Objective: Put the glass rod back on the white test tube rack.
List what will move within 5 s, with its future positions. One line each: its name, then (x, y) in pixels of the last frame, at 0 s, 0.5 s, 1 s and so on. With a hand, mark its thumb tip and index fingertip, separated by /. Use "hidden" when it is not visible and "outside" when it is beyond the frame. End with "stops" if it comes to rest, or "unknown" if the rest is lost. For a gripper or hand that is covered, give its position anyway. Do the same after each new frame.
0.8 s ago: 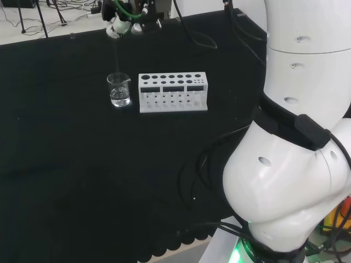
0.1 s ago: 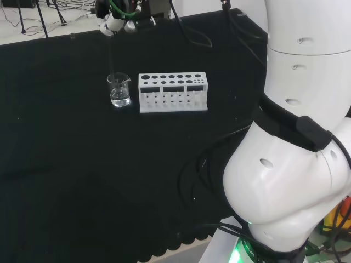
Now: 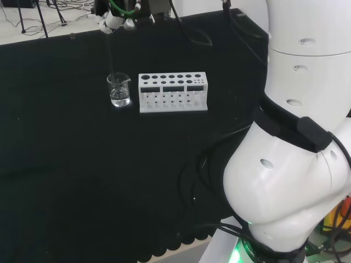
clear glass rod: (111, 59) (113, 43) (133, 41) (148, 41) (163, 40) (172, 44) (173, 46) (171, 48) (171, 52) (172, 58) (171, 64)
five-fingered robot hand: (106, 31)/(101, 26) (108, 16)/(104, 11) (129, 14)/(125, 9) (146, 13)/(142, 9) (163, 13)/(159, 8) (172, 17)/(168, 13) (173, 20)/(168, 15) (170, 22)/(166, 17) (171, 26)/(167, 22) (172, 33)/(168, 28) (171, 40)/(167, 35)

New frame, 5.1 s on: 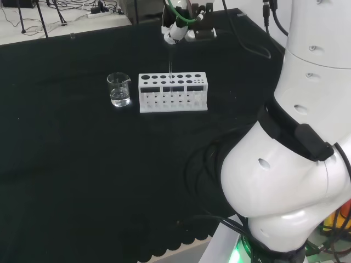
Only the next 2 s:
five-fingered robot hand: (171, 42)/(167, 37) (169, 45)/(165, 41) (169, 49)/(165, 44) (172, 52)/(166, 41) (174, 50)/(167, 36)

